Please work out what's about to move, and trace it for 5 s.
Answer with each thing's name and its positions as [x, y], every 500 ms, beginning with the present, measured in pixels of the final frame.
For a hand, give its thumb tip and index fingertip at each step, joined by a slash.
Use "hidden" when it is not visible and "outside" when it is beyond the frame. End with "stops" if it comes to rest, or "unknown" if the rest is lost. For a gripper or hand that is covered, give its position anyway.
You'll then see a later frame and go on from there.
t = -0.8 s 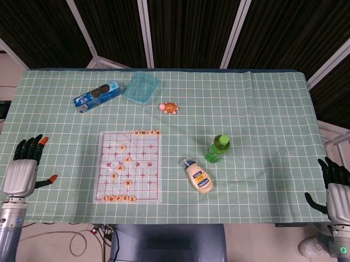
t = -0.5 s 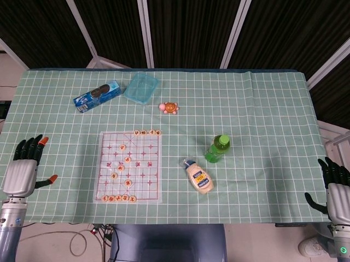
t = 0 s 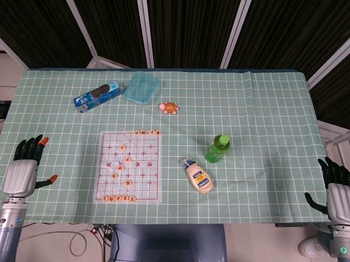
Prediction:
round wooden chess piece: [122, 147] [122, 147] [122, 147] [122, 147] [122, 147] [122, 147] [122, 147] [122, 147] [122, 146] [122, 142] [122, 140]
left hand: [56, 176]/[47, 138] [57, 174]/[48, 135] [64, 160]/[62, 136] [90, 151]/[91, 133] [104, 152]/[107, 136] [115, 151]/[118, 139] [119, 152]/[122, 140] [120, 151]/[122, 141] [120, 150]/[122, 142] [120, 146]/[122, 138] [121, 144]/[123, 136]

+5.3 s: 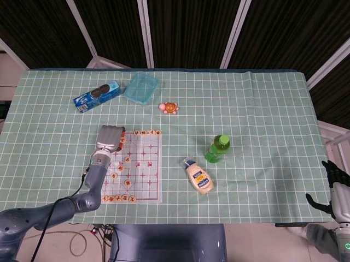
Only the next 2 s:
left hand: [121, 144]/[123, 135] [121, 143]/[123, 135] [122, 143]/[124, 133] [120, 142]/[122, 125] [110, 141]/[112, 114]

